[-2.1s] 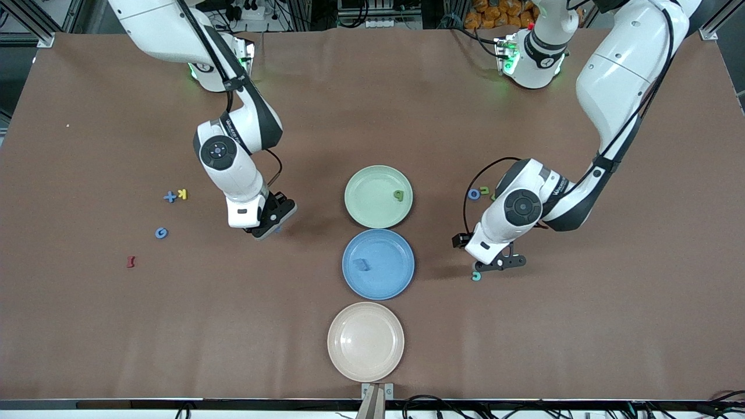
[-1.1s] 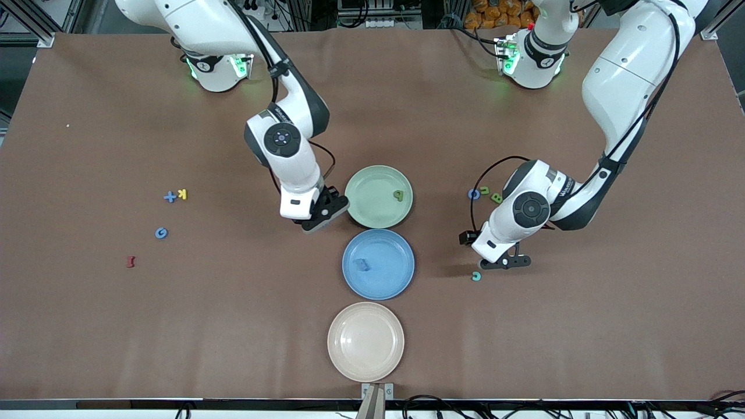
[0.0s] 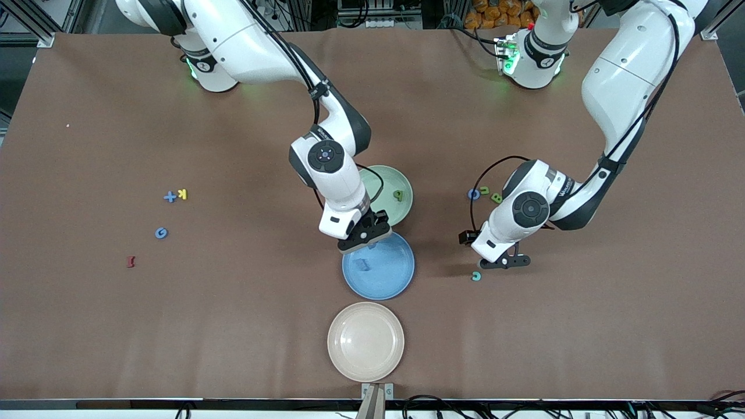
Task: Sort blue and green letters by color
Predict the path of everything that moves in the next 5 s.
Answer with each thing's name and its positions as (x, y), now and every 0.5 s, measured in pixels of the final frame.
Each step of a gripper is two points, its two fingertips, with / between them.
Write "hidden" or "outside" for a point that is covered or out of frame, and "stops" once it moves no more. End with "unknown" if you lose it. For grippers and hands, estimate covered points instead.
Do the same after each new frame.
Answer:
blue letter E: (371, 244) (372, 253) (374, 261) stops
robot's left gripper: (467, 243)/(497, 240) (467, 243)/(496, 240) (466, 242)/(496, 240) (464, 240)/(494, 239) (466, 242)/(496, 241) (469, 243)/(490, 243) (473, 244)/(484, 244) (473, 244)/(484, 244) (473, 244)/(484, 244) (461, 241)/(472, 240) (438, 232)/(449, 231)
robot's right gripper: (366, 243)/(375, 239) (371, 257)/(380, 254) (362, 261)/(388, 251) (360, 262)/(391, 251) (360, 263)/(391, 251) (360, 263)/(391, 251) (357, 259)/(387, 248) (340, 251)/(371, 239) (301, 258)/(332, 242) (264, 264)/(294, 245) (235, 273)/(265, 253)

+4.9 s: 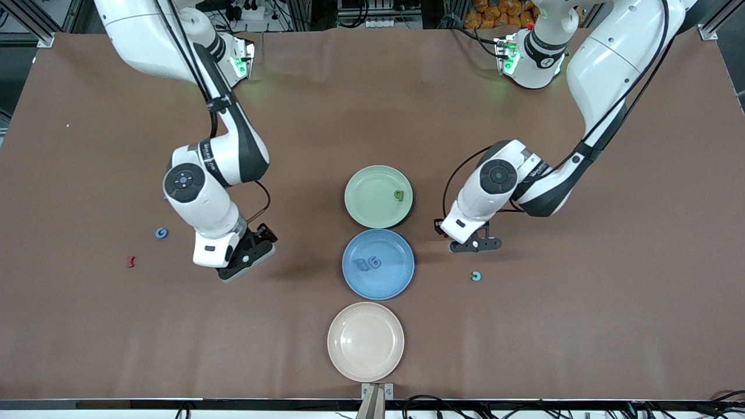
robot's left gripper: (446, 236)/(457, 235) (415, 217)/(426, 215) (390, 197)/(401, 195) (380, 186)/(391, 185) (373, 184)/(389, 182) (369, 187)/(399, 183) (368, 190)/(398, 185) stops
robot's right gripper: (240, 272)/(270, 252) (217, 279)/(246, 257) (186, 283)/(215, 260) (163, 280)/(192, 257) (145, 275)/(173, 251) (134, 271)/(162, 247) (139, 257)/(164, 234) (142, 248)/(166, 226) (146, 245)/(170, 224) (151, 239)/(173, 218) (149, 238)/(172, 217)

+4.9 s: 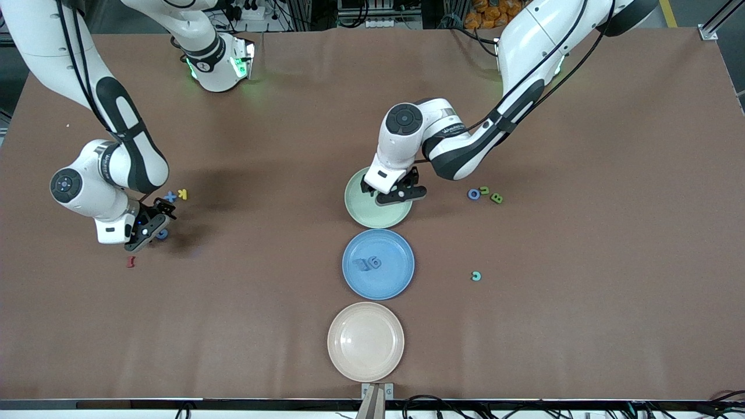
blue letter G: (161, 233) (161, 234) (162, 235) (161, 248) (192, 261) (263, 257) (302, 258) (341, 259) (367, 251) (386, 245) (386, 245)
robot's left gripper: (371, 194)/(401, 189) (372, 195)/(402, 189) (372, 195)/(402, 190) (373, 196)/(402, 190) (377, 202)/(407, 196) (387, 211)/(417, 205) (398, 219)/(427, 212) (400, 220)/(430, 214) (404, 223)/(434, 216) (407, 225)/(437, 218) (413, 224)/(443, 218)
robot's right gripper: (150, 238)/(172, 217) (156, 234)/(166, 225) (157, 235)/(165, 227) (150, 251)/(159, 244) (190, 265)/(199, 258) (261, 257)/(271, 251) (304, 254)/(315, 249) (337, 259)/(348, 256) (365, 245)/(376, 243) (364, 242)/(391, 237) (356, 241)/(388, 236)

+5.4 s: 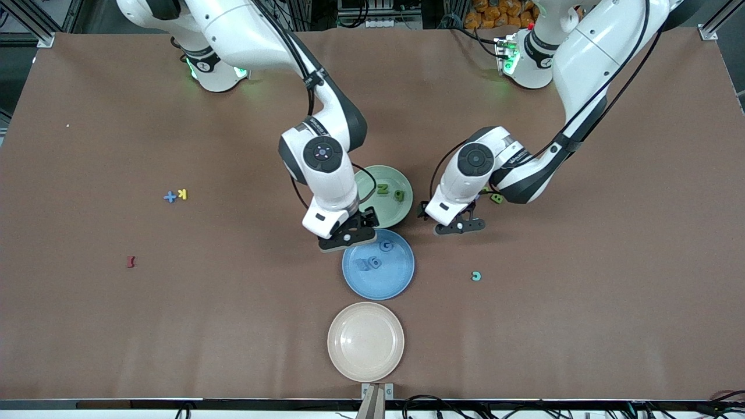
green letter B: (496, 198) (496, 198) (496, 198) (496, 198) (496, 198) (496, 198) (497, 198) (497, 199) (497, 200) (486, 202) (470, 203)
robot's left gripper: (426, 218)/(456, 214) (451, 208)/(481, 207) (476, 199)/(505, 197) (485, 206)/(508, 191) (485, 205)/(506, 187) (484, 203)/(504, 185) (486, 205)/(505, 186) (486, 206)/(504, 187) (489, 206)/(502, 194) (492, 206)/(499, 200) (467, 206)/(474, 201)
robot's right gripper: (334, 240)/(367, 232) (307, 238)/(339, 227) (277, 240)/(309, 225) (275, 240)/(306, 224) (259, 247)/(290, 231) (255, 249)/(286, 232) (255, 249)/(286, 231) (255, 248)/(286, 231) (252, 249)/(284, 231) (244, 252)/(276, 234) (217, 260)/(249, 241)

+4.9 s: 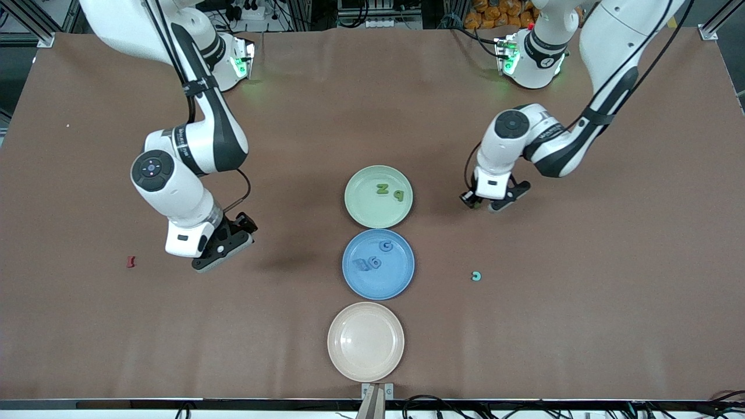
green letter B: (476, 204) (425, 196) (389, 196) (381, 201) stops
robot's left gripper: (472, 207)/(479, 202) (421, 196)/(428, 193) (379, 190)/(388, 187) (372, 196)/(397, 186) (373, 197)/(398, 187) (373, 197)/(398, 187) (373, 197)/(398, 187) (373, 197)/(398, 187) (370, 195)/(396, 185) (364, 189)/(390, 180) (365, 190)/(391, 180)
robot's right gripper: (220, 260)/(251, 240) (196, 266)/(228, 245) (163, 271)/(195, 250) (129, 272)/(160, 247) (135, 243)/(163, 219) (132, 238)/(156, 211) (120, 224)/(151, 208) (106, 217)/(137, 214) (87, 202)/(114, 208) (96, 194)/(119, 206) (117, 200)/(140, 216)

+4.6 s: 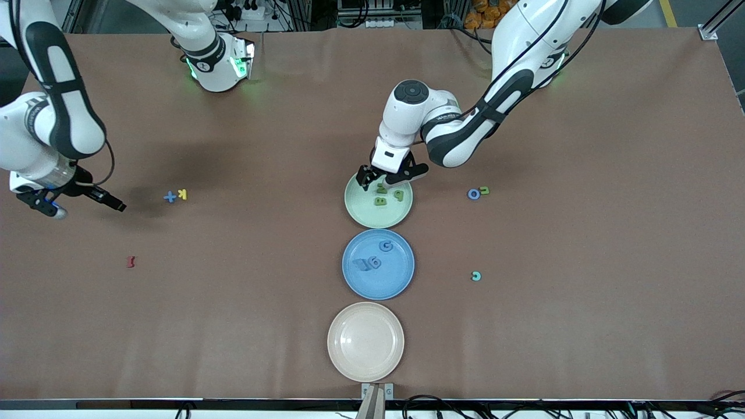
yellow letter K: (182, 193) (182, 193) (182, 193) (182, 193) (182, 193) (182, 193) (182, 193) (182, 193) (183, 192) (249, 188) (276, 186)
robot's right gripper: (99, 195)/(122, 208) (118, 201)/(142, 216) (141, 195)/(164, 209) (146, 192)/(169, 206) (155, 190)/(178, 203) (159, 189)/(183, 201) (161, 189)/(185, 201) (157, 189)/(181, 200) (161, 193)/(178, 201) (163, 195)/(173, 200) (161, 195)/(170, 200)

